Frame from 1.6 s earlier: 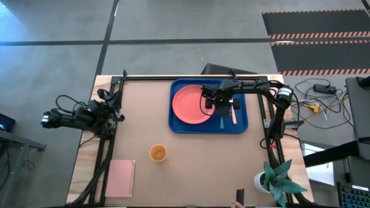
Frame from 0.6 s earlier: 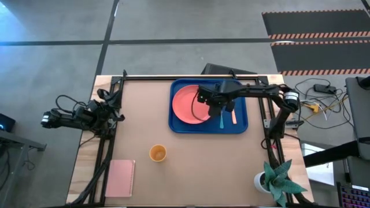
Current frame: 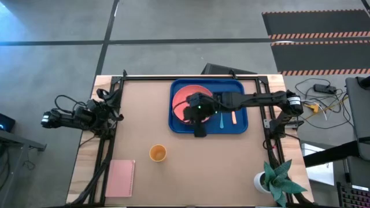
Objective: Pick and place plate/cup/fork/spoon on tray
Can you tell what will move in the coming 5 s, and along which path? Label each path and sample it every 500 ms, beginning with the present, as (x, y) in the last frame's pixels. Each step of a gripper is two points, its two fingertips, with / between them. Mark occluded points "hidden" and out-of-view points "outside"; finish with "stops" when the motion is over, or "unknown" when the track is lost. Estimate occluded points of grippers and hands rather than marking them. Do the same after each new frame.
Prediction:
orange cup: (158, 153) (158, 153) (158, 153) (158, 153) (158, 153) (158, 153) (158, 153) (159, 153) (161, 153) (164, 151) (172, 138)
right gripper: (186, 112)/(183, 120) (174, 127)/(174, 133) (163, 142)/(164, 146) (161, 146)/(162, 150) (160, 147)/(162, 153) (159, 148)/(162, 156) (158, 149)/(162, 159) (159, 150)/(163, 158) (160, 152)/(163, 157) (162, 151)/(164, 155) (171, 138)/(173, 142)

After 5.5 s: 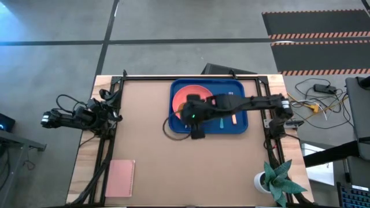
orange cup: (186, 112) (210, 93) hidden hidden hidden hidden hidden hidden (225, 84) hidden (225, 84)
left gripper: (119, 91)/(120, 92) (119, 91)/(120, 92) (119, 91)/(120, 92) (119, 91)/(120, 92) (119, 91)/(120, 92) (119, 91)/(120, 92) (119, 91)/(120, 92) (119, 91)/(120, 92) (120, 91)/(121, 92) (122, 92)/(123, 94) (128, 97)/(129, 98)
right gripper: (187, 112)/(187, 116) (212, 94)/(211, 97) (224, 84)/(222, 88) (226, 83)/(223, 86) (227, 84)/(224, 87) (227, 84)/(223, 87) (228, 84)/(222, 88) (229, 83)/(222, 89) (229, 84)/(221, 90) (224, 90)/(217, 97) (218, 99)/(217, 108)

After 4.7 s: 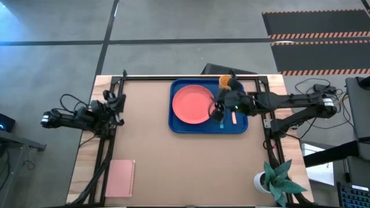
left gripper: (124, 94)/(125, 95) (131, 99)/(132, 100) (138, 105)/(138, 106) (142, 112)/(142, 114) (146, 118)/(146, 120) stops
right gripper: (218, 95)/(214, 103) (219, 102)/(219, 112) (227, 109)/(226, 114) (232, 111)/(232, 115) (239, 110)/(239, 114) (245, 109)/(245, 112) (241, 113)/(241, 116) (236, 112)/(235, 114) stops

